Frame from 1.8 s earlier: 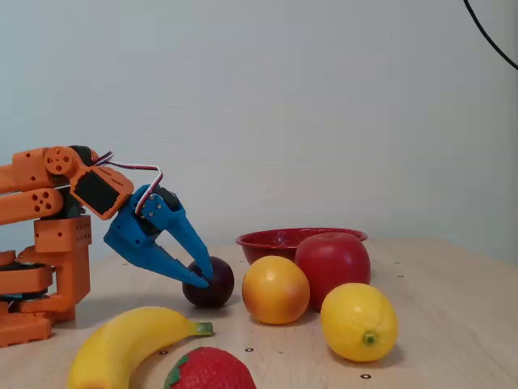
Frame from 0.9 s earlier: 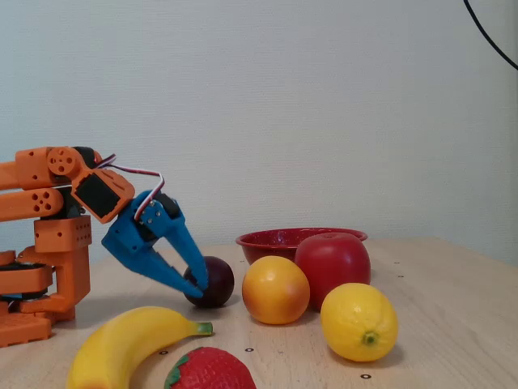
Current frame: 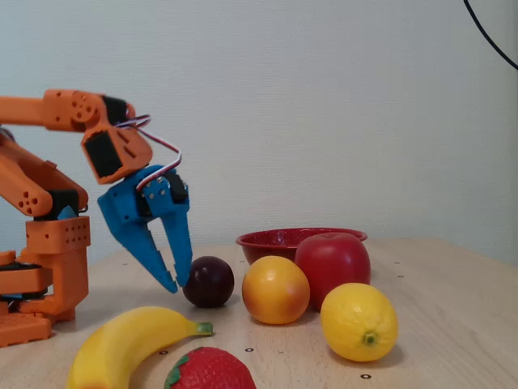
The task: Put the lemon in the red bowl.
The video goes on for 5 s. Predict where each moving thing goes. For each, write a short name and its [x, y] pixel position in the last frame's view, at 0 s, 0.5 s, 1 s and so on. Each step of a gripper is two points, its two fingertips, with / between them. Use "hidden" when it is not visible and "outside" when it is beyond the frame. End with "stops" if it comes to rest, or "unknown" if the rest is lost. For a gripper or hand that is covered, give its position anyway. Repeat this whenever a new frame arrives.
blue gripper: [175, 292]/[183, 286] [189, 271]/[197, 268] [233, 260]/[244, 256] [248, 263]/[311, 249] [268, 287]/[393, 220] [283, 319]/[413, 248] [297, 347]/[431, 274] [305, 358]/[439, 285] [308, 360]/[442, 286] [312, 361]/[444, 287] [312, 361]/[423, 318]

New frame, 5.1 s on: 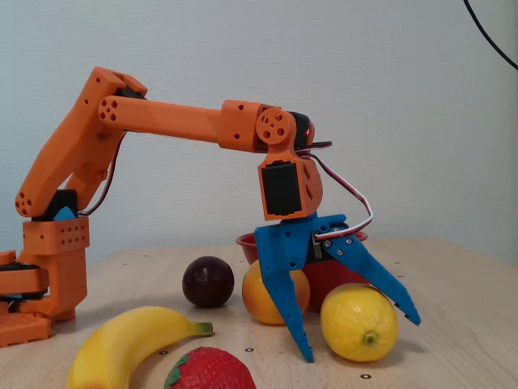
yellow lemon: [359, 322] [343, 324] [350, 323] [347, 323] [309, 307] [296, 175] [282, 146] [280, 173] [289, 215] [300, 251] [307, 251]
blue gripper: [312, 361]/[418, 324] [312, 362]/[403, 338] [319, 357]/[405, 333] [316, 357]/[401, 333] [273, 328]/[361, 327] [273, 206]/[343, 177] [271, 177]/[319, 136] [272, 200]/[310, 162] [276, 234]/[318, 202] [275, 250]/[334, 215] [259, 230]/[296, 206]

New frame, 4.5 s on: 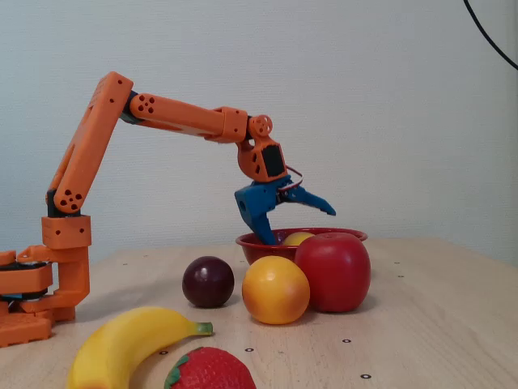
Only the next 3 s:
yellow lemon: [300, 251] [307, 251] [313, 251] stops
blue gripper: [275, 250]/[334, 215] [259, 230]/[296, 206] [243, 209]/[258, 197] [219, 242]/[224, 234] [220, 268]/[225, 260] [217, 281]/[221, 273] [209, 284]/[214, 276]

